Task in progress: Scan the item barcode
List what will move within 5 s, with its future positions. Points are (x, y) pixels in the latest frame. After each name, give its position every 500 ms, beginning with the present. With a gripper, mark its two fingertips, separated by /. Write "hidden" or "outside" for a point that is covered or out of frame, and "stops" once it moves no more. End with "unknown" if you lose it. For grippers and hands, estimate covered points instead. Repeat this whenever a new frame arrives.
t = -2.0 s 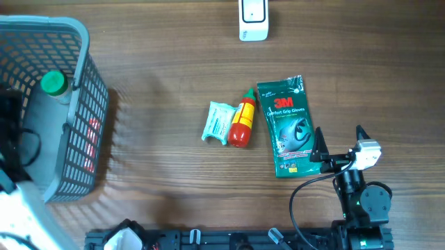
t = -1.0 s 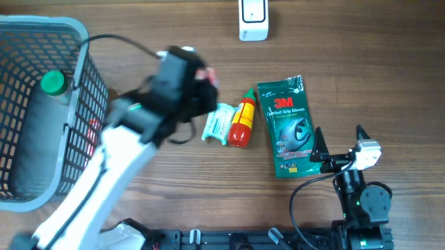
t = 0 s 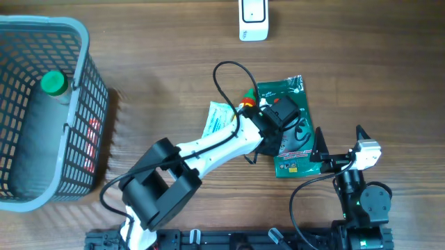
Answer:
green-lidded jar: (58, 87) (58, 87) (58, 87) hidden (58, 87) (58, 87) (58, 87) (55, 83) (47, 73) (31, 54) (35, 35)
robot's left gripper: (258, 143)/(271, 146) (251, 139)/(276, 146) (182, 76)/(223, 72) outside/(32, 19) outside/(23, 49) (9, 73)/(51, 69) (35, 79)/(72, 77) (46, 80)/(74, 78) (48, 79)/(71, 77) (7, 51)/(39, 48) (4, 21)/(49, 23)

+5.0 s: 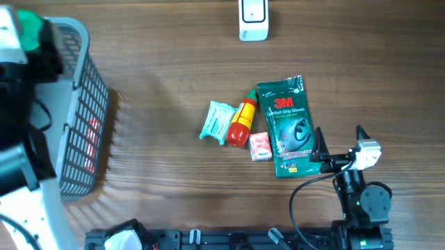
green-lidded jar: (35, 35) (156, 132) (163, 148) (173, 146) (175, 146) (173, 151) (193, 131) (213, 112) (233, 93) hidden (273, 111)
robot's left gripper: (4, 21)/(49, 23) (138, 11)/(172, 30) (152, 71)/(190, 82) (157, 135)/(189, 120) (160, 159)/(188, 139) (160, 165)/(184, 141) (163, 169)/(181, 148) (166, 144)/(183, 131) (227, 97)/(247, 92) (264, 108)/(285, 109) (262, 110)/(285, 111)

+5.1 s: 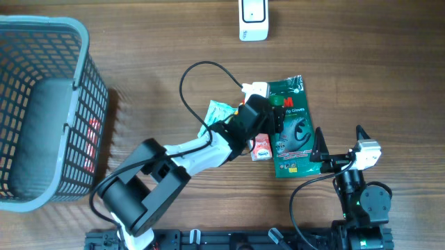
red stick sachet: (91, 145) (91, 145) (91, 145) hidden (91, 145) (91, 145) (91, 145) (91, 145) (91, 145) (91, 145) (79, 151)
robot's left gripper: (263, 108)/(286, 111) (260, 105)/(288, 109) (263, 81)/(296, 90) (85, 22)/(134, 8) outside (43, 129)/(6, 105) (52, 120)/(46, 109) (76, 121)/(76, 121) (93, 124)/(93, 124) (97, 127)/(97, 127) (87, 137)/(87, 137)

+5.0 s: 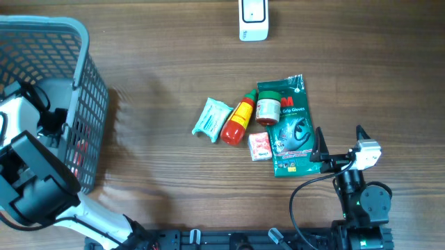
red stick sachet: (79, 151) (79, 154) (79, 157) (79, 160) (18, 124) (63, 83) (164, 97) (190, 130) (197, 138) (194, 150) (194, 150)
robot's left gripper: (87, 137)/(87, 137) (47, 152)/(61, 120) (52, 152)/(81, 130) (75, 155)/(81, 151) (25, 128)/(25, 128) (47, 23)/(47, 23) (184, 97)/(184, 97) (196, 131)/(197, 131) (187, 131)/(212, 126) (185, 48)/(221, 49) outside/(207, 16)

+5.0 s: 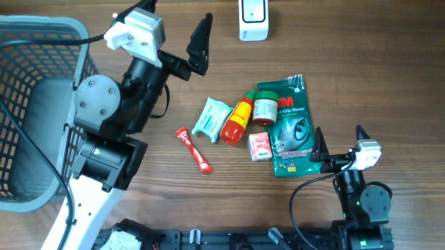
robot's left gripper: outside/(207, 16) (152, 27)/(198, 49) (114, 51)/(171, 77) (71, 126)/(138, 149) (57, 193)/(140, 227) (51, 204)/(138, 236) (60, 223)/outside (112, 167)/(163, 194) (133, 182)/(173, 201) (146, 217)/(181, 229) (146, 217)/(181, 229)
robot's right gripper: (318, 128)/(356, 126) (318, 128)/(356, 126) (318, 128)/(356, 126) (318, 128)/(356, 126) (318, 128)/(356, 126) (318, 128)/(356, 126) (317, 128)/(353, 127) (301, 136)/(311, 136) (287, 150)/(297, 143) (290, 137)/(310, 144) (286, 127)/(298, 150)

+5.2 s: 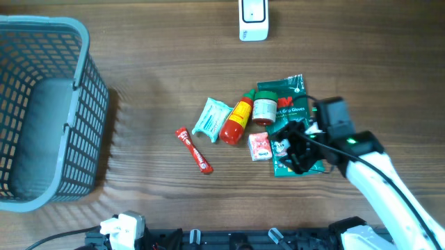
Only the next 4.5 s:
small red tissue pack: (260, 147) (260, 147) (256, 146) (251, 141) (250, 129) (243, 116) (232, 115) (217, 140) stops
robot's right gripper: (268, 138)/(279, 158) (254, 139)/(272, 151) (253, 146)/(258, 157) (255, 147)/(257, 148) (257, 140)/(259, 140) (249, 115)/(250, 113) (232, 112)/(233, 109) (221, 133)/(221, 130) (226, 139)/(226, 136) (226, 143)/(227, 143)

